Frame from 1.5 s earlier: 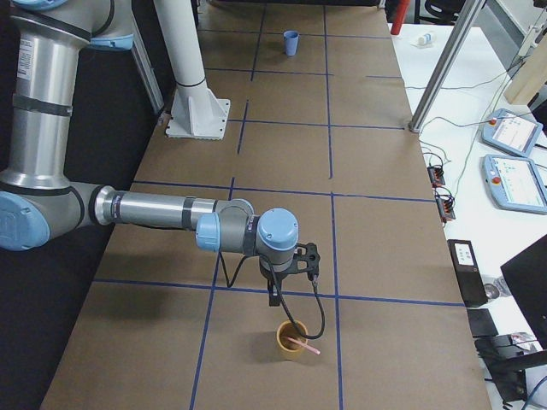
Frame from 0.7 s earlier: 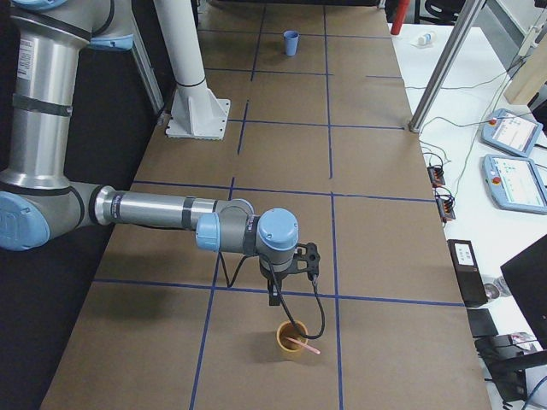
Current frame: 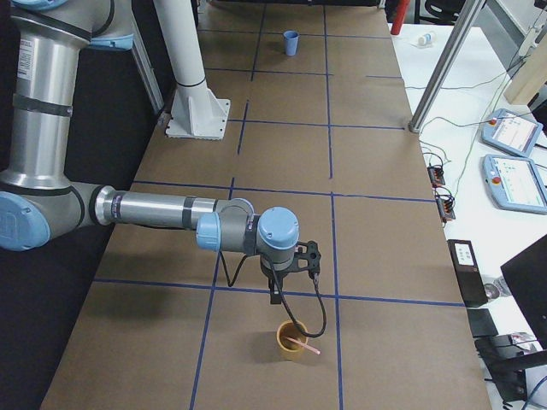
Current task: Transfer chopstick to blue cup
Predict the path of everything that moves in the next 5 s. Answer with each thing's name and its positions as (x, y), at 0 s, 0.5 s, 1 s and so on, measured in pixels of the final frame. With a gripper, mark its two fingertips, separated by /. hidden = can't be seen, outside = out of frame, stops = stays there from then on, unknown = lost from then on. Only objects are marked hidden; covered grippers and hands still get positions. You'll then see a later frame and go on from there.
blue cup: (291, 43) (291, 43) (291, 43) (291, 43) (293, 44) (295, 46) (296, 69) (298, 92) (296, 106) (293, 112) (293, 111)
right gripper: outside outside (292, 37)/(292, 33) (293, 37)/(293, 34) (294, 38)/(294, 35) (295, 40)/(295, 36) (297, 62)/(297, 59) (298, 85)/(298, 82) (297, 100)/(297, 96) (294, 105)/(294, 101) (298, 95)/(298, 91)

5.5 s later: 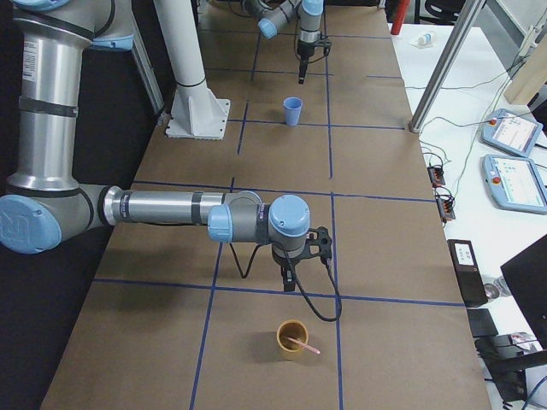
pink chopstick: (303, 345) (303, 345) (303, 345) (303, 345) (303, 345) (303, 345) (303, 345) (303, 345) (303, 344) (304, 339) (304, 333)
left gripper: (289, 291)/(289, 284) (287, 288)/(287, 282) (286, 286)/(286, 279) (286, 290)/(286, 283) (291, 318)/(293, 310) (297, 346)/(299, 337) (300, 355)/(303, 345) (303, 363)/(307, 354) (304, 360)/(307, 353) (305, 355)/(307, 349) (305, 349)/(307, 344)

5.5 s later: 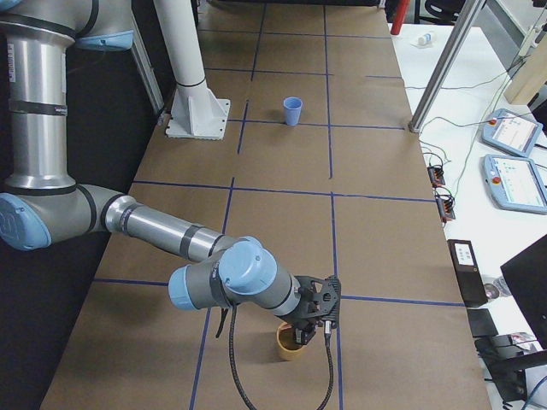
pink chopstick: (304, 326) (304, 298) (304, 267) (307, 200) (310, 132) (309, 115) (307, 107) (305, 99) (302, 101) (299, 105) (298, 105)
left gripper: (306, 343)/(308, 338) (313, 309)/(314, 304) (319, 272)/(320, 268) (322, 201)/(322, 198) (324, 130)/(324, 128) (321, 113)/(322, 111) (318, 106)/(318, 104) (314, 99)/(314, 96) (311, 101)/(311, 98) (308, 105)/(308, 101) (314, 110)/(314, 106)

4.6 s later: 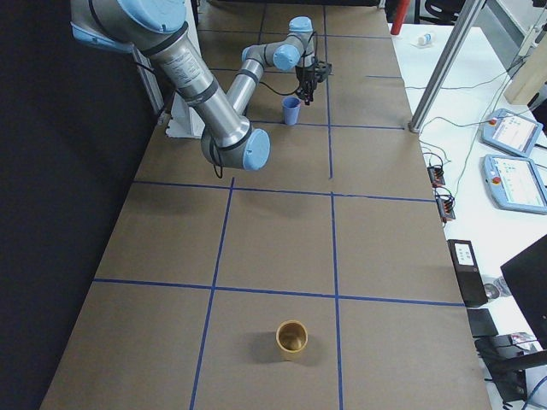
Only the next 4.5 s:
left gripper: (308, 105)/(308, 102) (314, 111)/(314, 107) (321, 116)/(321, 112) (328, 122)/(328, 118) (335, 179)/(337, 174) (342, 239)/(345, 233) (304, 286)/(304, 279) (289, 303)/(289, 296) stops

